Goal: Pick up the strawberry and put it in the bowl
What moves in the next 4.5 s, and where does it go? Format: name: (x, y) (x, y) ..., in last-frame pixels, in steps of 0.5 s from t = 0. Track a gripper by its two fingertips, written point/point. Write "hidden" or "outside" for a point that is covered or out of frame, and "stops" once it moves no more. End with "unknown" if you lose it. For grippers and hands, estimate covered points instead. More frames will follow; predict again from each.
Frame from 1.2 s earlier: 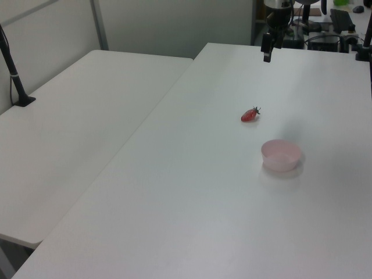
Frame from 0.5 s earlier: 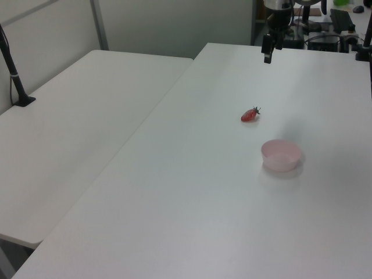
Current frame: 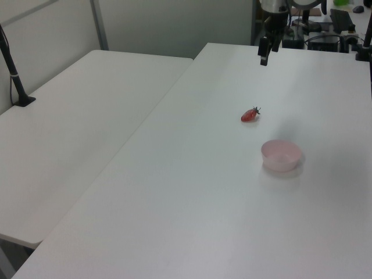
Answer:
red strawberry: (250, 115) (250, 115) (250, 116) (253, 116) (257, 107) (261, 96) (272, 121) (281, 143) (283, 161) (283, 161)
gripper: (275, 52)/(265, 65) (263, 76)/(264, 90) (248, 110)/(254, 122) (245, 115)/(249, 122) (249, 111)/(251, 117) (250, 95)/(253, 101) (262, 126)/(265, 131) (268, 131)/(275, 142) (269, 101)/(268, 119) unknown

